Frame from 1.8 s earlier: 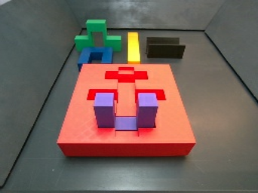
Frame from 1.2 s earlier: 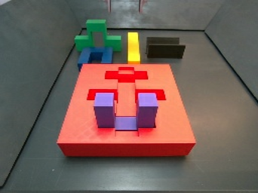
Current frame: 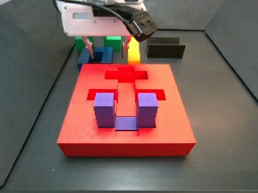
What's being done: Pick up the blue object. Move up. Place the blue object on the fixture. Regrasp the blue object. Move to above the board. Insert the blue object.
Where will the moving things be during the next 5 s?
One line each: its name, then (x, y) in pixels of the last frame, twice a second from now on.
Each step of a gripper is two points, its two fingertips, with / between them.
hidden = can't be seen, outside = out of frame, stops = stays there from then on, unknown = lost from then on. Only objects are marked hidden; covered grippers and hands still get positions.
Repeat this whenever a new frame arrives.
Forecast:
blue U-shaped block: (96, 59) (96, 59) (96, 59) (96, 59) (98, 58) (97, 57) (96, 56) (95, 50) (97, 42) (114, 26) (133, 8)
gripper: (122, 57)/(94, 57) (122, 64)/(95, 64) (122, 67)/(95, 67) (122, 67)/(95, 66) (115, 67)/(103, 66) (114, 66)/(103, 66) (113, 66)/(101, 66) (113, 64)/(101, 64) (114, 49)/(101, 49) (135, 32)/(121, 32) (157, 5)/(141, 5)

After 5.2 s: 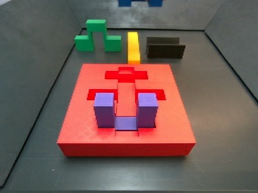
blue U-shaped block: (140, 1) (153, 0) (156, 8) (159, 17) (162, 25) (167, 36) (168, 40) stops
gripper: outside outside (173, 12)/(159, 10) (177, 20)/(164, 18) (181, 22)/(168, 22) (185, 34)/(173, 34) (196, 33)/(169, 34) (202, 30)/(175, 31) (200, 28)/(174, 30) (201, 28)/(175, 31) (198, 27)/(172, 29)

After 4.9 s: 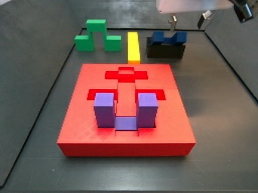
blue U-shaped block: (168, 41) (168, 41) (168, 41) (168, 41) (168, 41) (169, 40) (169, 40) (171, 38) (173, 35) hidden hidden
gripper: (199, 27)/(173, 30) (199, 26)/(172, 27) (198, 27)/(172, 28) (196, 29)/(170, 29) (195, 36)/(170, 36) (187, 40)/(176, 40) (187, 39)/(175, 39) (189, 36)/(177, 36) (190, 35)/(178, 36) outside outside

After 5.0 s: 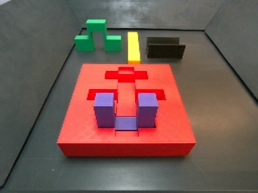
blue U-shaped block: hidden hidden hidden hidden (124, 4) (136, 28) (139, 40) (137, 49) (134, 54) (129, 55) (127, 56)
gripper: outside outside outside outside outside (167, 20)/(148, 19) (163, 38)/(145, 37) (161, 48)/(144, 47) (159, 49)/(143, 48) (154, 49)/(137, 49) (153, 50)/(136, 50)

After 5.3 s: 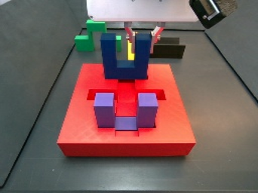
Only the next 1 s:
blue U-shaped block: (126, 57) (126, 63) (126, 72)
gripper: (150, 51)/(133, 51) (149, 57)/(133, 57) (148, 67)/(133, 67)

